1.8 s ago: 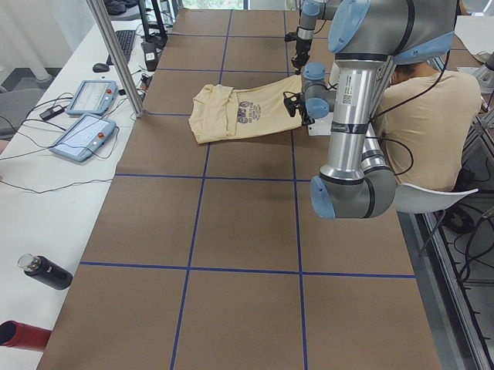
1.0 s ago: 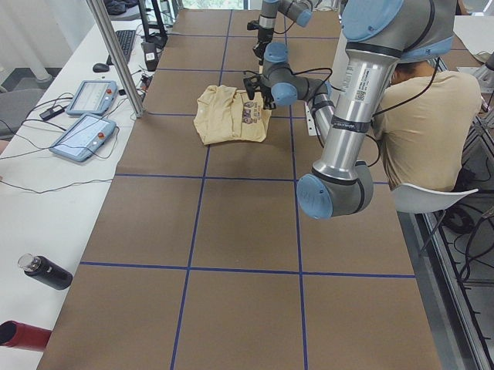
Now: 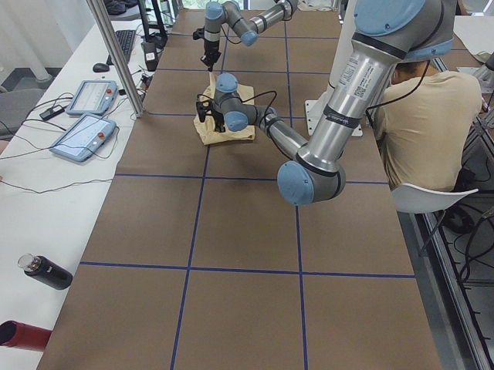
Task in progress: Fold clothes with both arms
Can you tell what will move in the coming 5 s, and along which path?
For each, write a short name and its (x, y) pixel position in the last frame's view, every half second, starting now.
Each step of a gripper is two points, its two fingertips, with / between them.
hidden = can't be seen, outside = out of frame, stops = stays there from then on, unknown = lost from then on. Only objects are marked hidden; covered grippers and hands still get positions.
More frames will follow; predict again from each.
robot's left gripper: (210, 132)/(210, 132) (200, 135)/(200, 135) (197, 142)/(197, 141) (198, 147)/(197, 138) (200, 140)/(199, 130) (204, 141)/(203, 130) stops
robot's right gripper: (201, 79)/(201, 79) (199, 85)/(199, 85) (199, 86)/(199, 86) (198, 88)/(200, 86) (201, 82)/(211, 78) (226, 80)/(237, 79) (238, 85)/(249, 84) (243, 91)/(254, 89) (243, 90)/(251, 89) (243, 90)/(250, 89) (246, 90)/(246, 90)

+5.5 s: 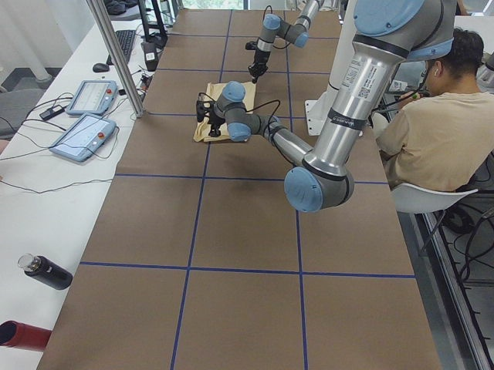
pale yellow T-shirt: (226, 112) (242, 109) (259, 105) (262, 105) (262, 105) (262, 105) (262, 105) (260, 106) (251, 116) (243, 124) (241, 124)
robot's left gripper: (210, 135)/(210, 124) (232, 114)/(230, 102) (261, 115)/(257, 97) (268, 127)/(264, 112) (261, 131)/(258, 118) (260, 134)/(257, 123) (259, 136)/(257, 127) (256, 131)/(256, 130) (236, 135)/(236, 135) (204, 143)/(204, 138) (204, 132)/(204, 118)
robot's right gripper: (255, 83)/(255, 83) (295, 85)/(295, 84) (304, 83)/(309, 80) (266, 77)/(277, 75) (252, 81)/(264, 79) (250, 83)/(261, 81) (250, 83)/(261, 81) (249, 84)/(261, 82) (249, 84)/(260, 82) (253, 88)/(264, 85) (267, 98)/(278, 96)

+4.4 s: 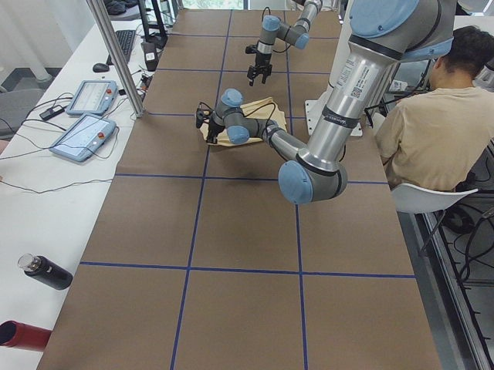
robot's left gripper: (209, 141)/(209, 140) (202, 135)/(202, 123) (208, 129)/(209, 115) (209, 130)/(210, 116) (210, 132)/(210, 118) (210, 131)/(210, 117) (218, 131)/(218, 116) (220, 131)/(220, 116) (232, 126)/(229, 111) (267, 129)/(260, 116) (300, 131)/(290, 121)
robot's right gripper: (251, 86)/(263, 83) (262, 95)/(273, 93) (272, 102)/(284, 101) (268, 104)/(281, 104) (266, 107)/(277, 107) (266, 108)/(276, 108) (268, 109)/(274, 109) (270, 108)/(271, 108) (279, 108)/(279, 108) (285, 108)/(286, 108) (284, 108)/(285, 108)

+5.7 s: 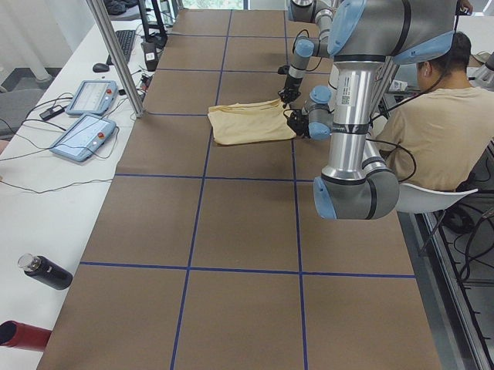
pale yellow T-shirt: (251, 123) (251, 123) (251, 123) (250, 122) (248, 121) (241, 123) (235, 124) (229, 125) stops
robot's left gripper: (303, 137)/(293, 127) (301, 137)/(292, 128) (299, 136)/(293, 130) (297, 130)/(297, 130) (291, 115)/(291, 115) (258, 116)/(258, 116) (233, 124)/(233, 124) (218, 129)/(218, 129) (213, 138)/(211, 135) (213, 142)/(205, 126) (212, 143)/(210, 125)
robot's right gripper: (284, 108)/(285, 108) (284, 108)/(285, 108) (284, 108)/(285, 108) (284, 106)/(285, 106) (278, 101)/(278, 101) (250, 96)/(251, 96) (226, 105)/(227, 105) (212, 103)/(212, 103) (203, 108)/(210, 107) (192, 100)/(207, 98) (193, 88)/(206, 84)

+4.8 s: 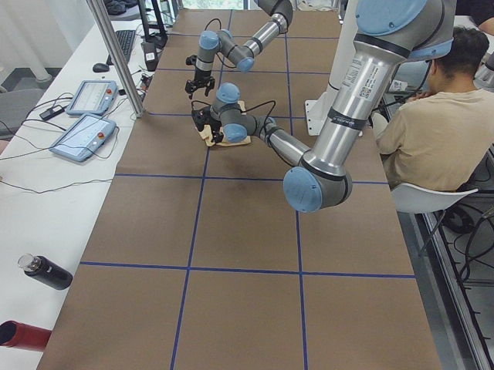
robot's left gripper: (212, 140)/(206, 123) (212, 153)/(215, 134) (198, 188)/(211, 171) (182, 239)/(201, 222) (180, 257)/(199, 237) (187, 254)/(204, 233) (188, 246)/(205, 224) (186, 234)/(203, 212) (192, 223)/(209, 202) stops
robot's right gripper: (191, 96)/(205, 92) (198, 73)/(208, 68) (209, 41)/(214, 36) (221, 22)/(223, 17) (236, 12)/(236, 7) (241, 9)/(240, 4) (240, 8)/(239, 2) (243, 9)/(242, 4) stops

